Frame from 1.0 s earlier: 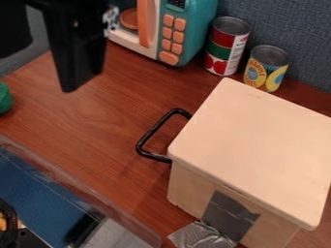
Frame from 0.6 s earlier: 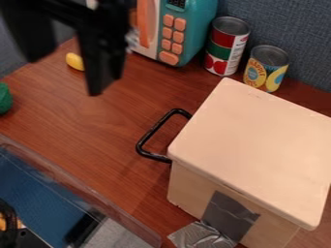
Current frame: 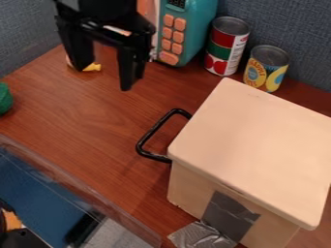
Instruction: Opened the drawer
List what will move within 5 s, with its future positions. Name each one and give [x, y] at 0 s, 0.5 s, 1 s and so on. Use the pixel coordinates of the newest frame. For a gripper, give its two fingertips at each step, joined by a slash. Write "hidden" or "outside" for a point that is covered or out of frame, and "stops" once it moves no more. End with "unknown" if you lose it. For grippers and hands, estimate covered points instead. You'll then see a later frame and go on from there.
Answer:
wooden drawer with red front and black handle: [236, 165] [236, 165] [236, 165] [236, 165] [236, 165] [234, 164] [226, 160] [208, 151] [185, 140] [180, 136] [169, 132]
black robot gripper: [82, 68]/[127, 89] [97, 96]/[133, 114] [110, 114]/[142, 134] [121, 119]/[152, 138] [128, 124]/[158, 142] [133, 131]/[154, 145] [132, 134]/[144, 142] [118, 126]/[126, 132] [95, 112]/[103, 118] [90, 104]/[99, 110] [80, 102]/[89, 108]

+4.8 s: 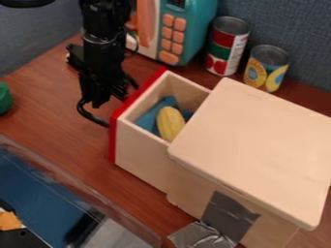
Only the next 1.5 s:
wooden drawer with red front and black handle: [177, 135] [161, 129] [159, 129] [157, 129]
black robot gripper: [87, 101]/[97, 107] [71, 99]/[83, 106] [64, 83]/[87, 98] [58, 69]/[90, 91]

